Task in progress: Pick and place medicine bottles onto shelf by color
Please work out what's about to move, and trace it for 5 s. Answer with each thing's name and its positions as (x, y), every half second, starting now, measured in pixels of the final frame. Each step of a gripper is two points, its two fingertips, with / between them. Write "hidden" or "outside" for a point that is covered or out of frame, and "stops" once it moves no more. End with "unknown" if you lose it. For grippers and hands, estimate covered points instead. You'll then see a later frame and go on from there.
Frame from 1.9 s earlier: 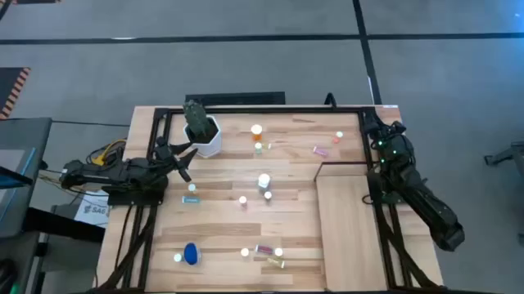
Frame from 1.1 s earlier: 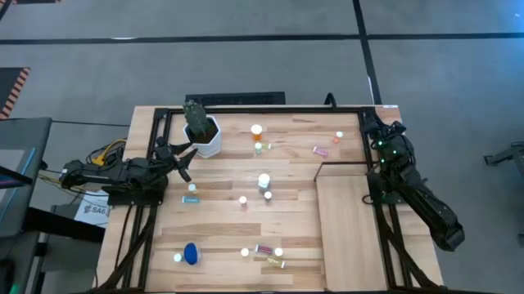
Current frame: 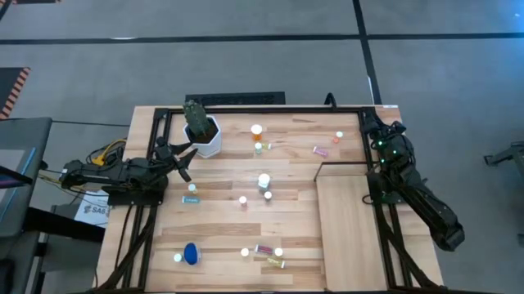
robot's right gripper: (367, 110)/(373, 114) (367, 110)/(373, 114) (369, 110)/(375, 113) (364, 111)/(368, 114) (362, 110)/(367, 107) (371, 106)/(376, 100) (358, 91)/(367, 84) (350, 89)/(361, 83) (350, 97)/(363, 94) (348, 112)/(361, 110) (339, 123)/(351, 120)

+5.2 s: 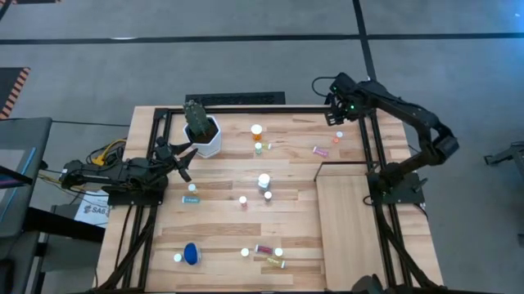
robot's right gripper: (339, 122)/(351, 119) (338, 129)/(349, 123) (335, 135)/(346, 132) (337, 138)/(348, 135) (335, 134)/(347, 132) (334, 133)/(346, 131) (332, 140)/(345, 138) (335, 143)/(348, 141) (332, 138)/(344, 137) (335, 137)/(342, 136) (332, 126)/(338, 125)

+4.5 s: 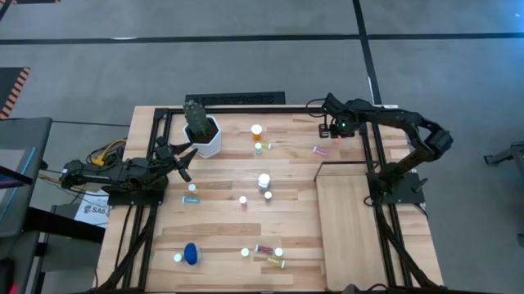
small orange bottle with white cap: (340, 137) hidden hidden (322, 164) (324, 202) hidden hidden hidden hidden hidden hidden
robot's right gripper: (335, 137)/(342, 136) (332, 126)/(338, 125) (322, 127)/(327, 125) (312, 167)/(315, 163) (346, 211)/(351, 208) (367, 232)/(374, 228) (376, 255)/(382, 251) (374, 263)/(380, 258) (368, 261)/(373, 256) (369, 257)/(374, 252) (368, 251)/(373, 246)

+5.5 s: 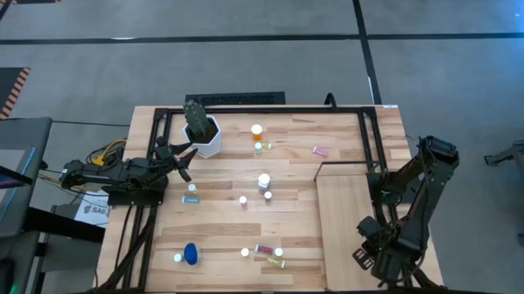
robot's right gripper: (367, 245)/(373, 240) (369, 242)/(375, 238) (369, 241)/(376, 236) (366, 239)/(373, 233) (368, 236)/(376, 229) (366, 231)/(375, 224) (339, 196)/(347, 190) (311, 155)/(317, 147) (299, 141)/(306, 133) (298, 143)/(305, 134) (302, 142)/(310, 133)

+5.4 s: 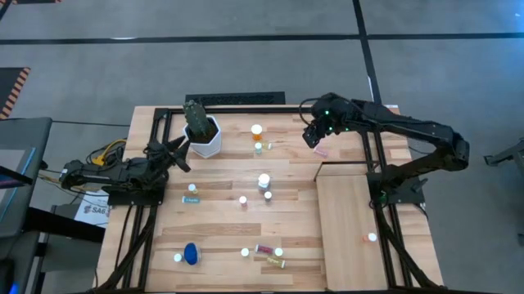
robot's left gripper: (185, 137)/(190, 140) (185, 137)/(189, 139) (187, 136)/(190, 138) (186, 135)/(188, 136) (191, 140)/(192, 143) (189, 141)/(189, 145) (190, 143)/(190, 148) (191, 146)/(191, 151) (194, 148)/(194, 153) stops
robot's right gripper: (303, 131)/(311, 123) (303, 131)/(311, 123) (305, 128)/(313, 119) (306, 127)/(313, 118) (306, 127)/(313, 118) (314, 129)/(323, 121) (316, 140)/(323, 131) (316, 144)/(323, 135) (317, 154)/(325, 146) stops

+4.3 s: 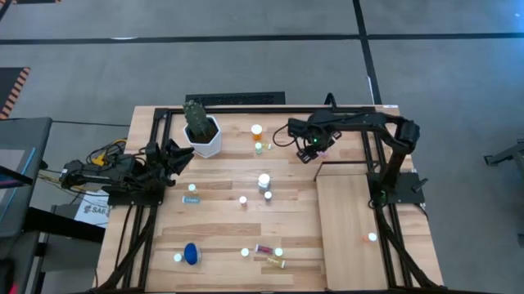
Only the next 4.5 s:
small purple bottle with white cap: (320, 152) hidden hidden hidden hidden (263, 131) (247, 132) (243, 148) (247, 148) (251, 149)
robot's left gripper: (194, 149)/(194, 154) (195, 149)/(194, 154) (195, 149)/(194, 154) (195, 149)/(194, 154) (190, 151)/(189, 159) (185, 147)/(184, 160) (210, 149)/(211, 162) (238, 149)/(240, 164) (243, 141)/(246, 155) (253, 144)/(255, 157)
robot's right gripper: (318, 155)/(327, 148) (319, 155)/(328, 148) (318, 154)/(324, 149) (315, 153)/(319, 149) (288, 147)/(291, 142) (266, 140)/(269, 135) (248, 139)/(250, 133) (245, 150)/(245, 142) (263, 131)/(264, 124) (257, 148)/(256, 141)

